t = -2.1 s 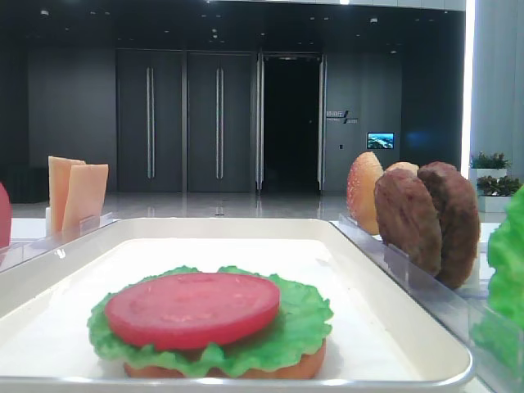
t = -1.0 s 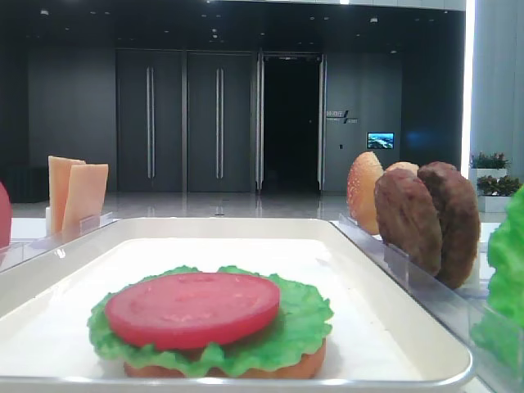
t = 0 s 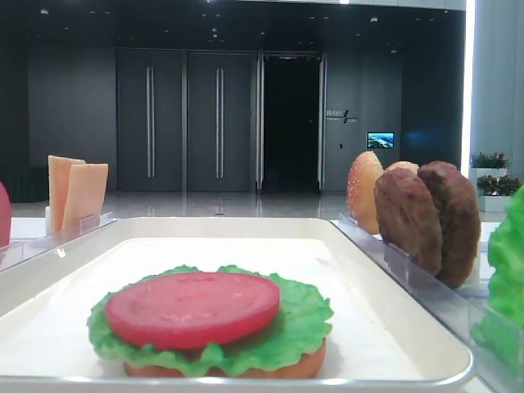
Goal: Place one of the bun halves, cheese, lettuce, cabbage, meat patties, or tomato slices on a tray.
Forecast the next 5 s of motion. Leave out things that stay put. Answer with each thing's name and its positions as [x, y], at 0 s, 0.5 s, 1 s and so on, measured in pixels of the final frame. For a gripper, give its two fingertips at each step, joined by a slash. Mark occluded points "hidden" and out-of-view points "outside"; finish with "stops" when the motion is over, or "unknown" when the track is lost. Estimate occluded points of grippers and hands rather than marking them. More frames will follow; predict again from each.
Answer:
brown meat patty: [408, 223] [408, 223] [408, 223] [408, 223] [408, 223] [408, 223] [408, 223] [408, 223] [407, 223] [404, 216] [396, 166]
robot's right gripper: outside outside [451, 81]/outside [364, 96]/[438, 98] [334, 133]/[405, 135] [333, 171]/[401, 169] [343, 179]/[408, 176] [346, 215]/[408, 209] [371, 219]/[396, 215] [377, 214]/[397, 211] [370, 142]/[390, 141]

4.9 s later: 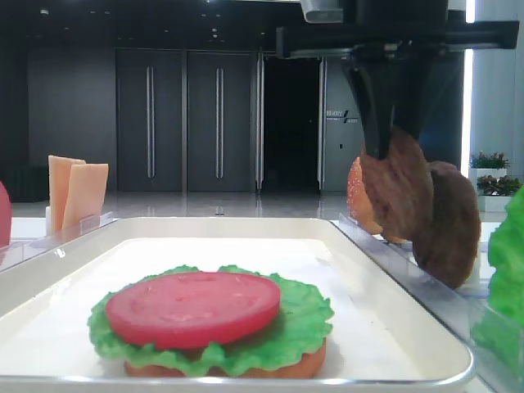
brown meat patty: [397, 183] [392, 77] [348, 45] [264, 75] [228, 137] [225, 207] [187, 197] [194, 222] [185, 236] [193, 242] [227, 286]
robot's right gripper: [370, 158]/[391, 156] [369, 28]/[391, 32] outside outside [229, 120]/[253, 141] [212, 158]/[236, 180] [180, 146]/[204, 171] [191, 178]/[214, 200] [182, 189]/[205, 212] [174, 176]/[236, 233] [214, 138]/[289, 197]

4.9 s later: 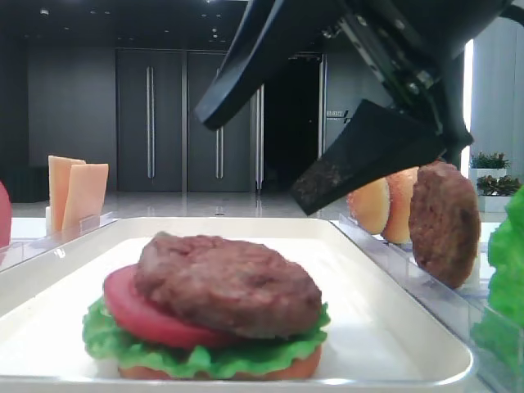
robot's right gripper: [205, 145]/[282, 206] [283, 96]/[350, 147] [468, 106]/outside outside outside outside outside outside outside stops

